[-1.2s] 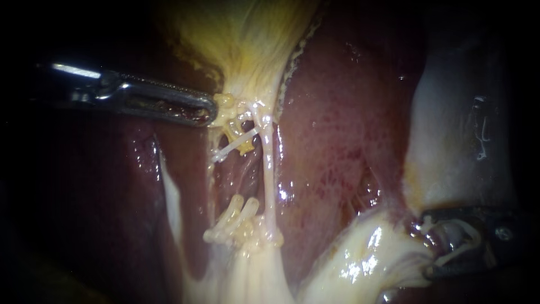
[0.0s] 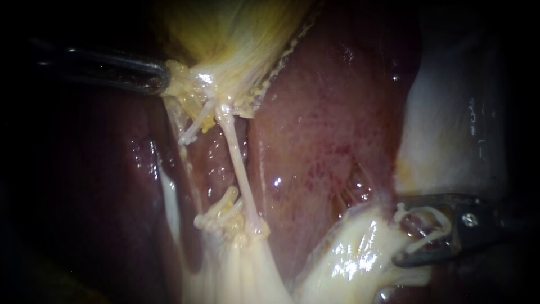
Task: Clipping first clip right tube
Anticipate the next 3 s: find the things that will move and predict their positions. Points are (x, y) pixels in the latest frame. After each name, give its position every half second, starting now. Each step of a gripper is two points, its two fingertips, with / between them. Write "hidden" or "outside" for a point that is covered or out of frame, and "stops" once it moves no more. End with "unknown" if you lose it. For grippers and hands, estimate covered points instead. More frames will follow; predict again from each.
white surgical clip: (426, 226) (377, 216) (332, 204) (300, 209) (280, 204) (258, 211) (251, 226)
right gripper: (397, 203)/(395, 261) (351, 191)/(344, 248) (307, 182)/(296, 234) (275, 190)/(261, 236) (255, 189)/(246, 234) (233, 198)/(224, 243) (223, 216)/(217, 261)

